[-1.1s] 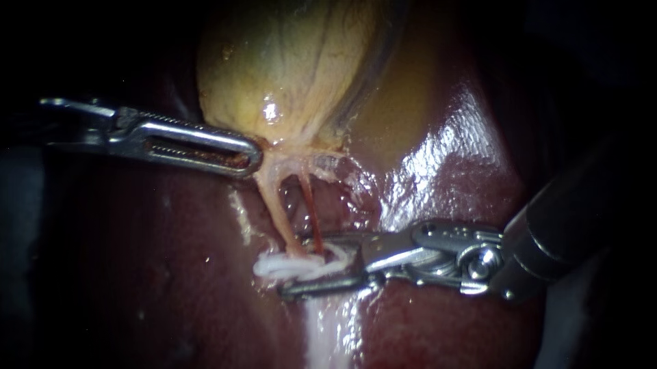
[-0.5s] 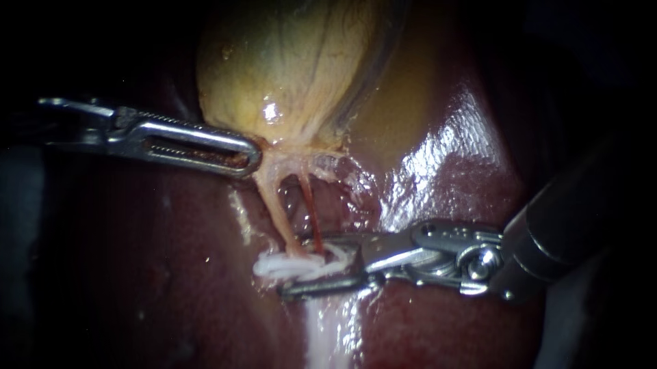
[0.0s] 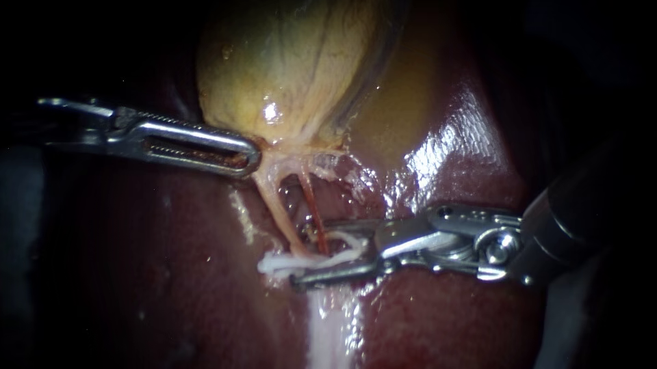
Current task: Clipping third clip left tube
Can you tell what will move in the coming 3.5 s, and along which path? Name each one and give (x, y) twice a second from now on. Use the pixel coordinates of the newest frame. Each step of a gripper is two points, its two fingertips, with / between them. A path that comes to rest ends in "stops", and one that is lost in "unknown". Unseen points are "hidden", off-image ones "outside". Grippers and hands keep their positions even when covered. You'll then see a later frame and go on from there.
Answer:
white surgical clip: (334, 252) (346, 248) (347, 252) (341, 254) (327, 253) (305, 242) (280, 223) (256, 203)
right gripper: (307, 230)/(292, 280) (321, 222)/(303, 277) (318, 226)/(305, 282) (309, 228)/(298, 285) (299, 226)/(285, 283) (281, 217)/(263, 272) (256, 201)/(238, 252) (232, 184)/(214, 231)

